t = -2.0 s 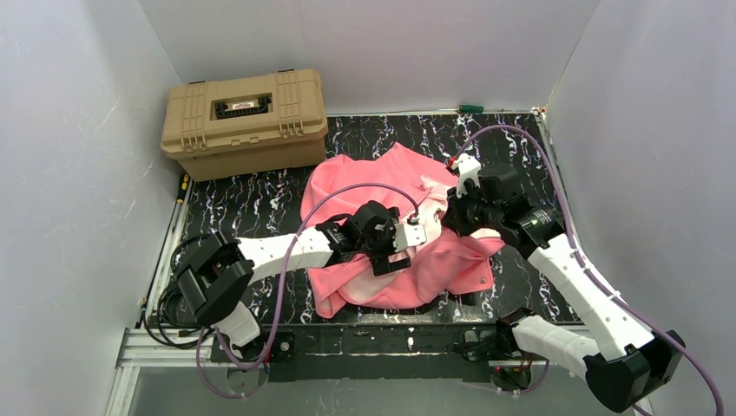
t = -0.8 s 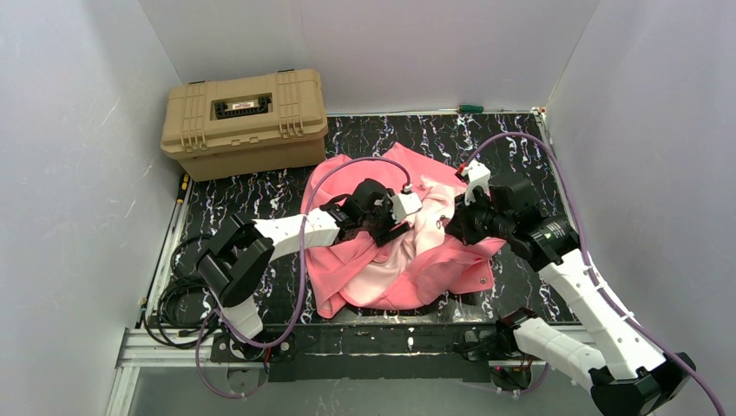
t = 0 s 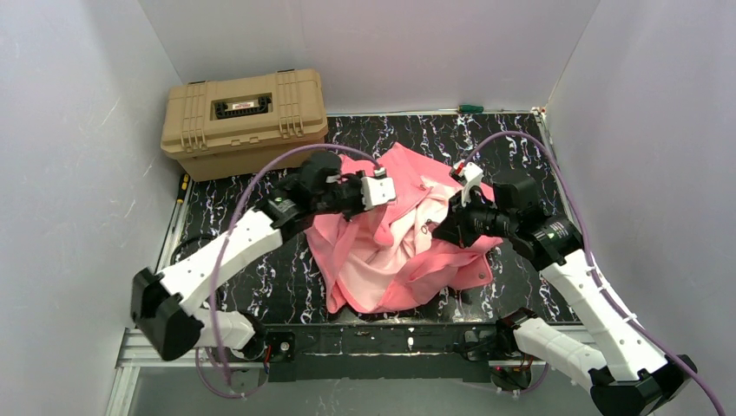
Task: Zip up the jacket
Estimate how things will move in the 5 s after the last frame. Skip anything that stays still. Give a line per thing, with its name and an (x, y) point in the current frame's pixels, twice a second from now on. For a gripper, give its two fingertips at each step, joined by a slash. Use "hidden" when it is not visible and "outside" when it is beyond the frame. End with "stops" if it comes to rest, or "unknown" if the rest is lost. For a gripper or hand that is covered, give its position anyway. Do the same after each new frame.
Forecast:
robot's left gripper: (380, 198)/(380, 200) (378, 172)/(378, 175) (387, 172)/(386, 173) (389, 180)/(388, 181) (389, 182)/(388, 183) (389, 186)/(389, 187) (389, 188)/(389, 189) stops
robot's right gripper: (433, 232)/(433, 232) (410, 225)/(410, 225) (404, 221)/(404, 221) (397, 226)/(397, 226) (395, 227)/(395, 227) (398, 231)/(398, 231) stops

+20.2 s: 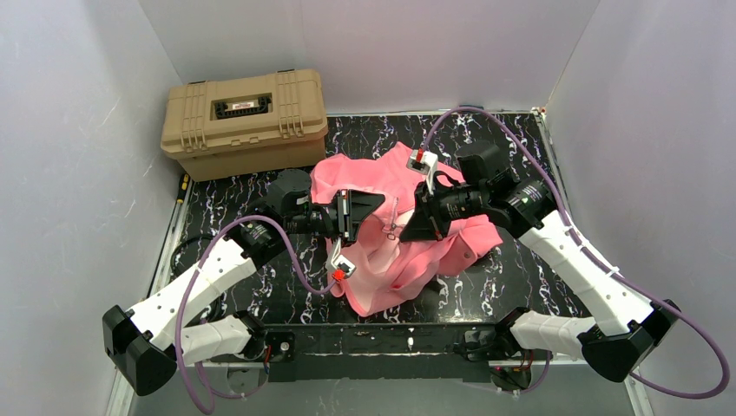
robot's left gripper: (384, 198)/(383, 199) (384, 199)/(383, 200) (368, 227)/(364, 234) (365, 253)/(363, 269) (367, 255)/(366, 275) (371, 255)/(369, 278) (374, 262)/(374, 264) (374, 194)/(374, 195) (393, 164)/(392, 165) (391, 174)/(391, 174) (391, 174)/(391, 174)
robot's right gripper: (399, 237)/(399, 237) (399, 237)/(399, 237) (412, 243)/(412, 243) (416, 246)/(416, 246) (414, 248)/(414, 248) (413, 249)/(413, 249) (413, 250)/(413, 250) (404, 231)/(404, 231) (393, 223)/(393, 223) (391, 214)/(391, 214) (388, 215)/(388, 215)

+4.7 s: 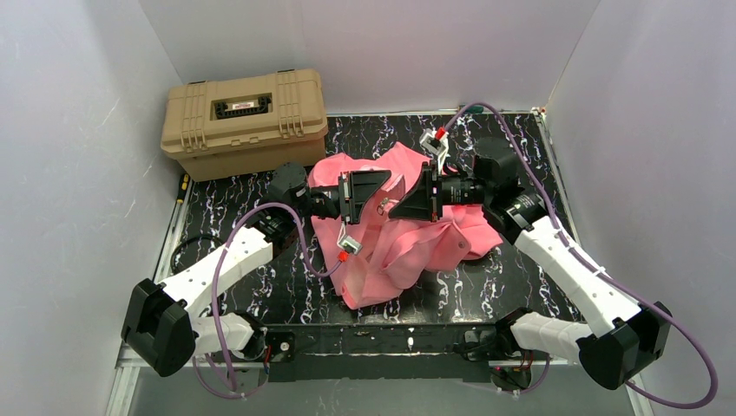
pink jacket: (400, 222) (399, 224) (399, 223) (399, 223) (399, 223) (397, 224) (396, 225) (395, 228) (393, 232) stops
robot's left gripper: (391, 174)/(391, 174) (391, 175)/(391, 175) (391, 176)/(391, 176) (391, 176)/(391, 176) (391, 177)/(390, 177) (391, 177)/(390, 177) (391, 177)/(390, 177) (373, 208)/(372, 209) (353, 251)/(334, 280) (368, 144)/(370, 174) (370, 202)/(364, 218)
robot's right gripper: (389, 212)/(389, 212) (387, 217)/(387, 217) (386, 214)/(386, 214) (388, 213)/(388, 213) (388, 211)/(388, 211) (388, 214)/(388, 214) (387, 212)/(387, 212) (393, 220)/(393, 220) (407, 240)/(407, 240) stops

